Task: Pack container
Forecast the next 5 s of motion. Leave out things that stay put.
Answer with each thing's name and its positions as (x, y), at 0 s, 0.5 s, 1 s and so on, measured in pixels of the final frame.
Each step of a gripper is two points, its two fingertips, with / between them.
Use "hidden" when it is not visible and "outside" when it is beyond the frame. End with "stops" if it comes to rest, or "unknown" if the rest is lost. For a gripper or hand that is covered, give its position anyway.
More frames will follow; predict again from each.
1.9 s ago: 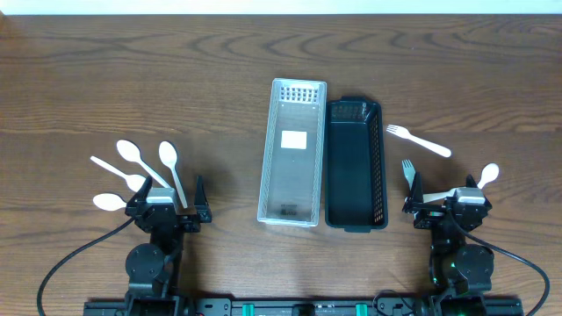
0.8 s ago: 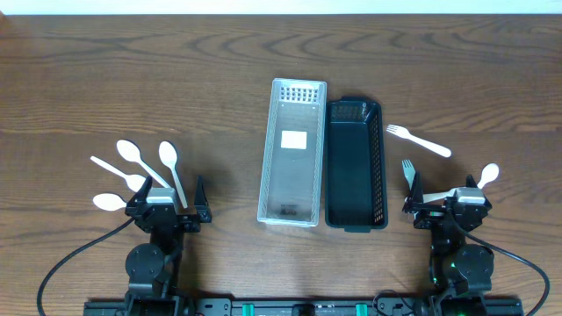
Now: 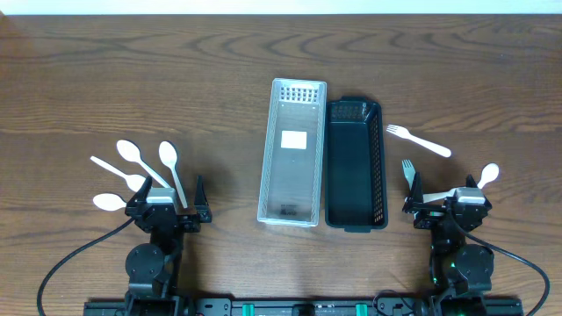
robot's left gripper: (151, 178)/(199, 178) (152, 178)/(199, 177) (151, 150)/(200, 149) (155, 137)/(204, 135) stops
robot's right gripper: (419, 173)/(467, 177) (416, 174)/(460, 179) (422, 153)/(469, 162) (431, 131)/(477, 141) (431, 160)/(473, 148) (417, 134)/(449, 109) (397, 141)/(423, 117) (382, 145)/(406, 122) (384, 147)/(408, 124) (391, 147)/(410, 130) (395, 144)/(406, 134)

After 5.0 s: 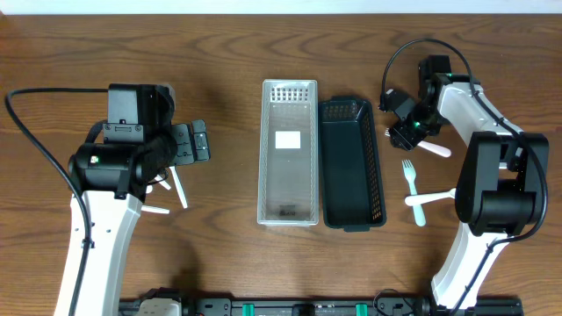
white plastic fork: (418, 142) (417, 144) (413, 147) (409, 146) (406, 138) (404, 131) (396, 131) (364, 165) (339, 192) stops
robot's right gripper: (395, 144)/(406, 134) (397, 142)/(405, 135) (397, 142)/(404, 136) (401, 131)/(402, 131) (401, 131)/(401, 131) (406, 123)/(406, 123) (386, 104)/(386, 104) (352, 153)/(352, 153) (341, 153)/(361, 148) (409, 91)/(456, 106) (439, 142)/(463, 178)

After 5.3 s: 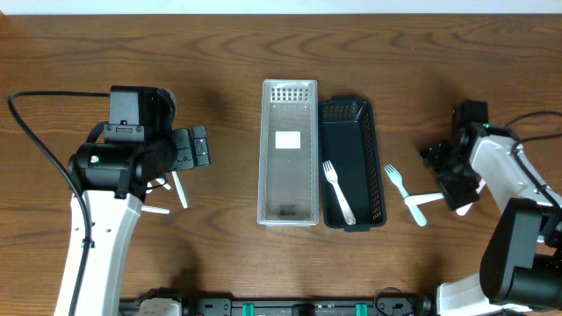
white plastic fork: (439, 196) (438, 194) (437, 193) (436, 191) (410, 174) (384, 156) (358, 139) (348, 173) stops
robot's right gripper: (431, 166)/(449, 202) (429, 174)/(443, 209) (435, 184)/(440, 198) (437, 189)/(438, 192) (438, 188)/(439, 191) (417, 118)/(421, 119) (355, 140)/(358, 140) (338, 163)/(370, 157) (375, 135)/(417, 128) (397, 172)/(435, 162) (389, 185)/(423, 176)

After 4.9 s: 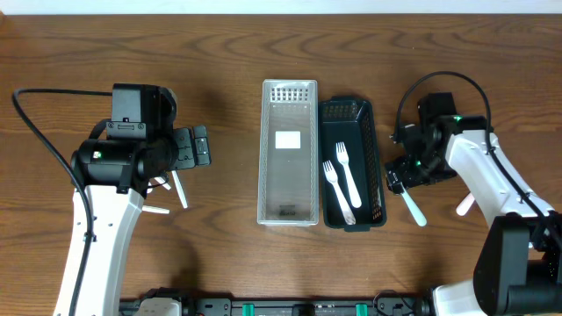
mint green plastic fork: (406, 195) (406, 195) (407, 194) (408, 194) (409, 194) (410, 194) (411, 193) (412, 173) (402, 143) (366, 174) (358, 182)
robot's right gripper: (390, 187)/(425, 177) (385, 184)/(416, 174) (388, 182)/(417, 172) (393, 178)/(414, 170) (395, 177)/(411, 171) (397, 177)/(410, 172) (399, 175)/(407, 172) (400, 172)/(407, 170) (389, 94)/(399, 94) (360, 149)/(369, 149) (368, 103)/(395, 106)

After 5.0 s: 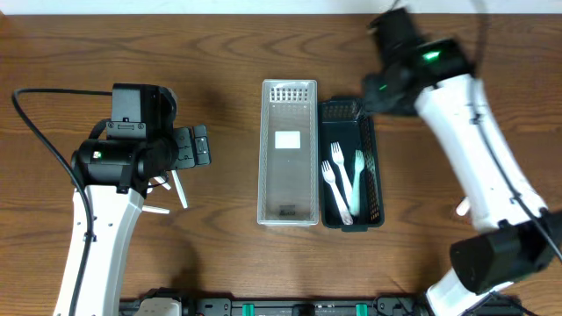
white wide-handled spoon: (478, 189) (478, 189) (478, 189) (478, 189) (478, 189) (476, 188) (474, 184) (455, 164) (378, 144) (361, 181) (353, 190)
robot's right gripper: (376, 100)/(404, 103) (497, 111)/(532, 135) (484, 155)/(515, 178) (470, 165)/(501, 184) (473, 164)/(497, 177) (479, 166)/(491, 173) (480, 167)/(490, 173) (464, 124)/(476, 128) (370, 113)/(383, 114) (353, 137)/(372, 136) (363, 103)/(394, 105)

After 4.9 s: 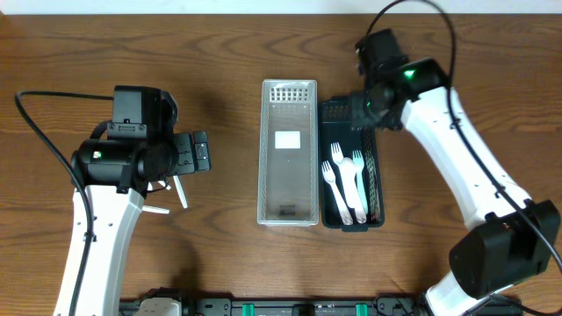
white thin-handled spoon: (174, 173) (174, 173) (174, 173) (174, 173) (176, 173) (180, 172) (183, 174) (214, 167) (264, 152) (275, 157) (277, 166)
robot's left gripper: (158, 154)/(205, 149) (146, 153)/(193, 144) (150, 161)/(187, 146) (164, 171)/(201, 159) (166, 173)/(202, 160) (177, 171)/(190, 166) (183, 170)/(185, 169) (186, 152)/(187, 152) (273, 134)/(274, 134) (262, 143)/(291, 151) (133, 106)/(182, 89)
robot's right gripper: (356, 118)/(377, 117) (409, 86)/(458, 91) (423, 81)/(472, 87) (429, 81)/(478, 87) stops

